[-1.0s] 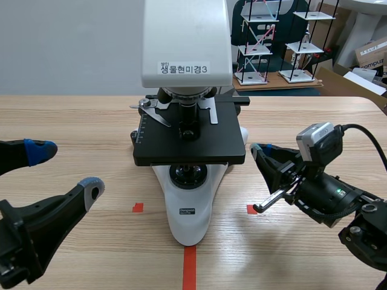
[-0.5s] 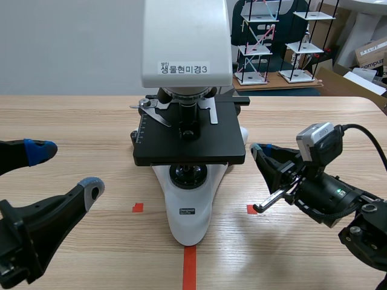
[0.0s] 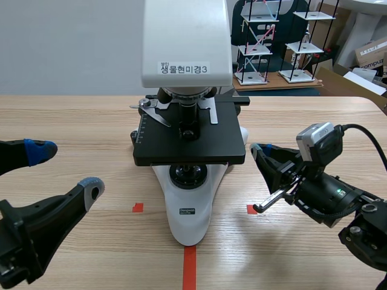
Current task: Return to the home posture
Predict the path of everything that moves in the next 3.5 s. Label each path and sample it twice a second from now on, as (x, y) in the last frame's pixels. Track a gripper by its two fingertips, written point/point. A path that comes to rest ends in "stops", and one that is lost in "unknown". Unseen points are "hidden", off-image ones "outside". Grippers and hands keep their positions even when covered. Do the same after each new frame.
robot's right gripper: (257, 146)/(257, 146) (261, 165)/(271, 158) (296, 198)/(336, 162) (303, 228)/(343, 176) stops

